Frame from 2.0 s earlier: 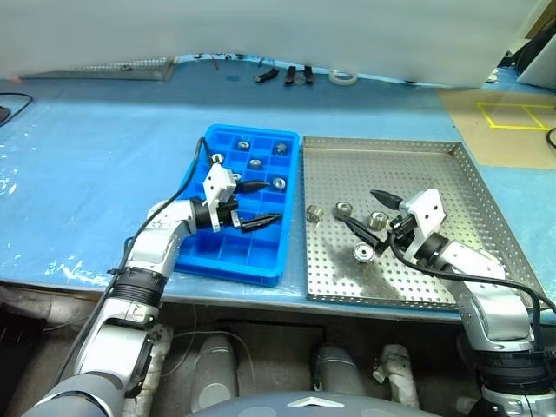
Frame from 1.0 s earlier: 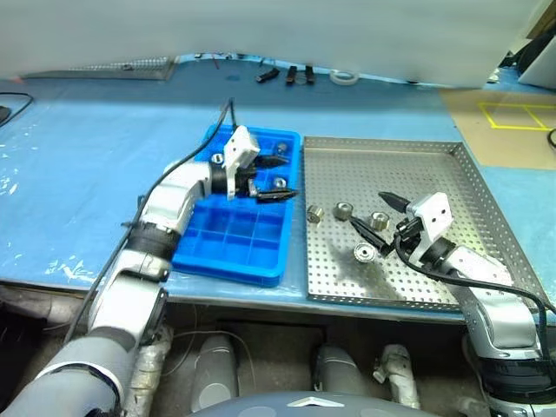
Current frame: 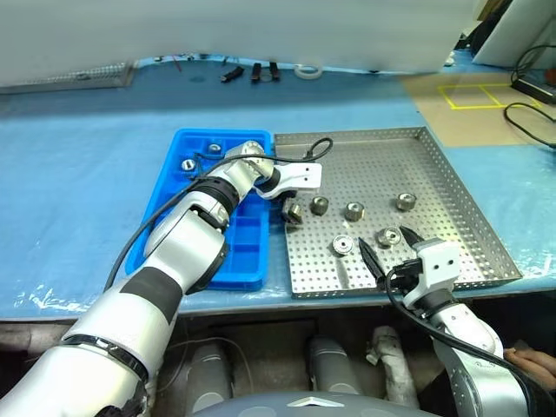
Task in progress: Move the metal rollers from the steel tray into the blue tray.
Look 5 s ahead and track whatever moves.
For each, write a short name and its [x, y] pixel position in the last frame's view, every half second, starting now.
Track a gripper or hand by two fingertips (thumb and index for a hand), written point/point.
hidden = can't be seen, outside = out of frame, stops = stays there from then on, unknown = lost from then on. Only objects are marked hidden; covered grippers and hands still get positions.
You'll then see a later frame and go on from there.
metal roller: [295, 211] [280, 209] [266, 206] [258, 202] [258, 201] [270, 187] [240, 187] [215, 179] [205, 182] hidden hidden
metal roller: [343, 245] [330, 241] [316, 238] [311, 236] [311, 236] [328, 241] hidden [376, 259] [376, 259] [371, 256] [357, 249]
metal roller: [319, 206] [305, 204] [291, 203] [285, 202] [285, 202] [302, 203] [330, 208] hidden hidden hidden [336, 208]
metal roller: [388, 237] [373, 231] [358, 226] [352, 223] [352, 223] [371, 229] hidden hidden hidden hidden [403, 245]
metal roller: [354, 211] [339, 208] [324, 205] [318, 203] [318, 203] [336, 207] [366, 215] hidden hidden hidden [372, 217]
metal roller: [406, 202] [388, 195] [370, 189] [363, 186] [363, 186] [385, 194] [434, 215] [452, 227] [452, 226] [446, 222] [427, 211]
left gripper: [294, 223]/[300, 201] [279, 221]/[285, 199] [264, 220]/[271, 197] [255, 215]/[262, 195] [257, 215]/[263, 195] [281, 200]/[283, 185] [250, 194]/[248, 180] [229, 181]/[220, 169] [235, 183]/[225, 169] [279, 186]/[268, 163] [328, 213]/[326, 183]
right gripper: [358, 237]/[400, 226] [358, 234]/[400, 223] [358, 231]/[400, 221] [356, 229]/[399, 220] [354, 230]/[396, 220] [334, 220]/[370, 201] [300, 215]/[325, 185] [280, 212]/[298, 179] [289, 213]/[308, 181] [313, 209]/[339, 182] [355, 221]/[393, 201]
human hand: [516, 352]/[505, 352] [508, 324]/[496, 327] [499, 296]/[487, 302] [470, 307]/[463, 311] [539, 301]/[531, 310] outside outside outside outside outside outside

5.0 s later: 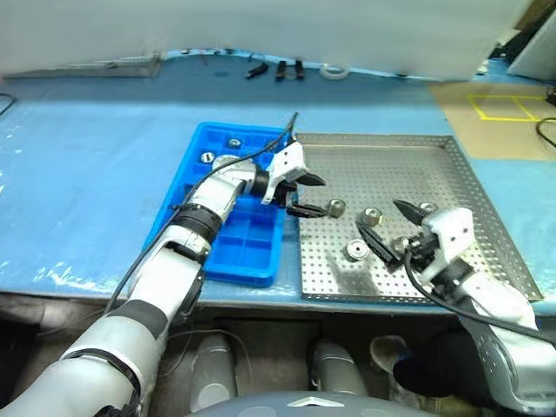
metal roller: hidden [156, 211] [133, 225] [131, 227] [130, 228] hidden [228, 185] [228, 185] [228, 185] hidden [184, 198]
metal roller: [357, 249] [327, 240] [310, 236] [302, 232] [311, 215] [248, 204] [215, 205] [200, 222] hidden [195, 232] [163, 246]
metal roller: [336, 208] hidden hidden hidden hidden [332, 207] hidden hidden hidden [355, 210] [325, 203]
metal roller: [403, 245] [371, 229] [351, 222] [344, 219] [345, 220] hidden hidden hidden hidden hidden [395, 236]
metal roller: [372, 217] [342, 207] hidden hidden [311, 201] [367, 215] hidden hidden hidden hidden [360, 210]
metal roller: [427, 211] [387, 194] [361, 185] [353, 183] [354, 183] [423, 208] hidden hidden [465, 234] [450, 221] [411, 202]
left gripper: [328, 213]/[326, 183] [341, 250]/[344, 218] [323, 257]/[324, 227] [309, 248]/[312, 227] [322, 229]/[323, 212] [264, 214]/[261, 197] [235, 209]/[223, 195] [219, 223]/[205, 209] [222, 219]/[198, 196] [303, 182]/[287, 155] [337, 213]/[323, 188]
right gripper: [355, 221]/[393, 201] [387, 255]/[438, 246] [386, 256]/[441, 248] [382, 249]/[433, 239] [364, 241]/[409, 222] [308, 215]/[332, 184] [267, 210]/[281, 174] [267, 210]/[282, 174] [273, 210]/[288, 175] [327, 196]/[359, 169] [363, 215]/[407, 193]

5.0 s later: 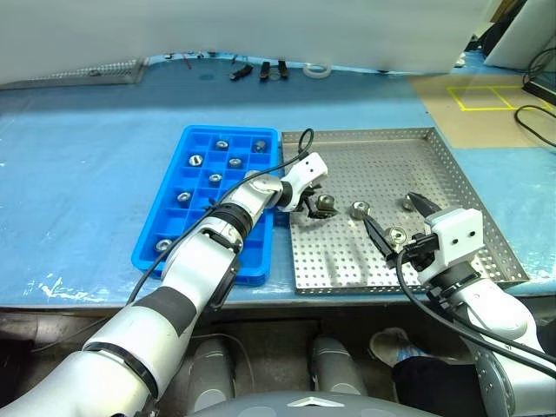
metal roller: [184, 198] [174, 202] [169, 204] [170, 203] hidden [228, 184] [228, 184] hidden hidden hidden hidden
metal roller: [163, 246] [155, 252] [150, 255] hidden [189, 233] hidden hidden [201, 228] hidden hidden hidden
metal roller: [325, 203] [316, 201] [312, 201] [304, 178] [254, 189] [226, 201] [242, 216] [235, 217] hidden hidden hidden
metal roller: [395, 236] [386, 231] [381, 228] [383, 230] hidden hidden hidden hidden hidden hidden [409, 241]
metal roller: [360, 210] [350, 207] [345, 205] [348, 206] hidden hidden hidden hidden hidden hidden [373, 214]
metal roller: [411, 202] [400, 196] [395, 194] [399, 195] [440, 214] [469, 233] [467, 232] [463, 228] [450, 221] [437, 214] [428, 209]
left gripper: [337, 213]/[323, 188] [331, 215]/[318, 194] [320, 209]/[316, 194] [318, 188]/[311, 172] [269, 197]/[260, 181] [242, 205]/[232, 193] [248, 211]/[228, 192] [278, 197]/[261, 172] [298, 209]/[286, 181] [319, 221]/[310, 191] [328, 228]/[320, 196]
right gripper: [363, 215]/[407, 193] [367, 217]/[414, 201] [364, 215]/[412, 197] [350, 214]/[391, 189] [299, 204]/[324, 172] [268, 206]/[285, 171] [271, 208]/[289, 174] [315, 201]/[341, 175] [341, 216]/[371, 196] [366, 232]/[400, 217] [380, 239]/[413, 229]

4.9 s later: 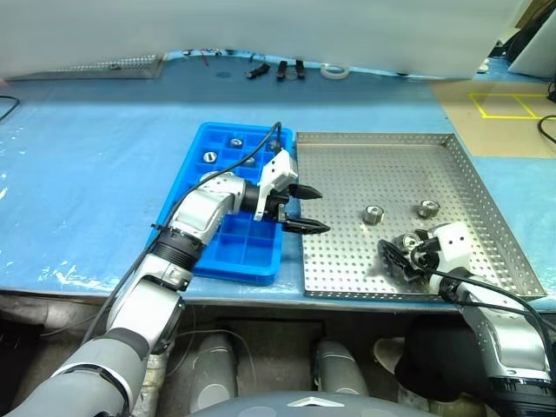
metal roller: hidden hidden [185, 235] [200, 228] [212, 223] [201, 227] hidden hidden hidden hidden [208, 223]
metal roller: hidden [208, 224] [217, 222] [235, 216] [246, 213] [235, 215] [214, 221] [209, 222] [209, 222] [221, 219] [239, 215]
metal roller: [409, 242] [406, 234] [343, 199] [285, 184] [276, 192] [268, 197] hidden hidden hidden [257, 199] [272, 197]
metal roller: [374, 215] [371, 213] hidden [413, 234] [415, 235] [399, 228] [376, 216] [373, 213] [368, 209] [308, 190] [270, 209]
metal roller: [428, 209] [425, 207] [437, 213] [462, 229] [476, 239] hidden [426, 208] [428, 208] [427, 208] [443, 217] [466, 232]
left gripper: [330, 228]/[322, 196] [321, 226]/[312, 194] [280, 205]/[265, 179] [243, 196]/[220, 173] [238, 196]/[212, 173] [280, 189]/[258, 165] [314, 195]/[299, 168] [313, 200]/[297, 173] [304, 204]/[289, 176] [268, 212]/[253, 183] [243, 237]/[225, 208]
right gripper: [380, 241]/[415, 230] [383, 231]/[404, 224] [321, 200]/[335, 189] [266, 189]/[278, 175] [251, 198]/[268, 174] [310, 164]/[339, 145] [351, 185]/[382, 178] [353, 201]/[383, 196] [351, 206]/[373, 201] [292, 196]/[302, 181] [256, 221]/[261, 201]

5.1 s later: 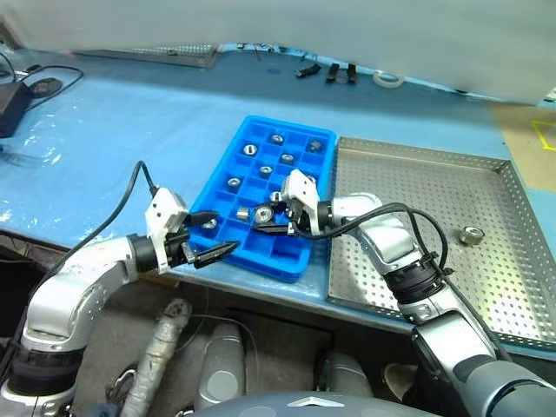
metal roller: [208, 223] [214, 222] hidden [182, 235] [180, 235] [178, 236] [179, 235] [177, 235] [174, 235] stops
metal roller: [243, 214] [247, 212] [235, 214] [215, 220] [212, 220] [210, 221] [213, 221] [212, 221] [207, 221] stops
metal roller: [276, 196] [280, 196] [273, 196] hidden hidden hidden [246, 199] [245, 199] [241, 199] stops
metal roller: [264, 215] [261, 243] [248, 244] [230, 249] [228, 249] [226, 250] [228, 249] [228, 249] [224, 249] stops
metal roller: [471, 235] [476, 239] [467, 231] hidden hidden [314, 186] [314, 188] [311, 186] [308, 184] [303, 185] [304, 180]
left gripper: [239, 243]/[220, 214] [243, 235]/[222, 206] [273, 214]/[258, 184] [297, 209]/[288, 178] [295, 209]/[285, 179] [292, 210]/[283, 180] [288, 210]/[277, 181] [284, 212]/[272, 183] [283, 213]/[271, 183] stops
right gripper: [251, 228]/[255, 208] [254, 243]/[260, 209] [304, 189]/[325, 167] [378, 165]/[406, 161] [356, 171]/[384, 166] [334, 176]/[361, 171] [311, 176]/[336, 170] [301, 181]/[323, 174] [297, 189]/[314, 180] stops

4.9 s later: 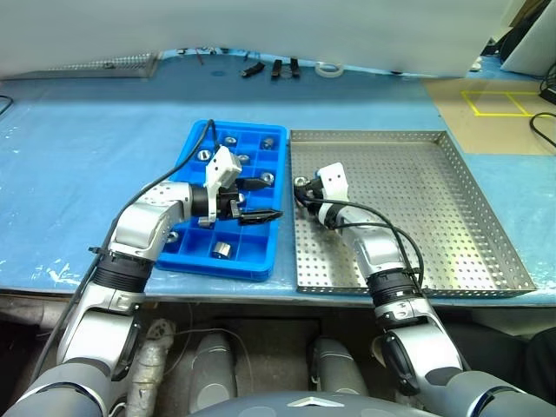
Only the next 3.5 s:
metal roller: [171, 236] [176, 235] [193, 227] [199, 224] [199, 225] hidden hidden hidden
metal roller: [205, 222] [210, 220] [227, 214] [233, 212] [232, 213] [226, 214] [218, 217] [210, 219]
metal roller: [239, 200] [243, 198] [261, 196] [266, 195] [266, 195] hidden hidden hidden
metal roller: [222, 250] [227, 248] [241, 244] [247, 243] [248, 243] [242, 244] [235, 246] [228, 248]
metal roller: [301, 183] [315, 168] [273, 200] [270, 211] [277, 222] [273, 224] [266, 223] [260, 222]
left gripper: [283, 213]/[270, 183] [267, 213]/[255, 185] [243, 237]/[226, 207] [237, 242]/[219, 212] [240, 236]/[222, 206] [255, 230]/[242, 200] [275, 223]/[264, 194] [295, 216]/[286, 188]
right gripper: [294, 188]/[310, 179] [308, 175]/[325, 165] [270, 211]/[280, 195] [267, 222]/[276, 205] [274, 223]/[286, 194] [300, 215]/[320, 186] [336, 209]/[364, 188] [373, 203]/[408, 189]

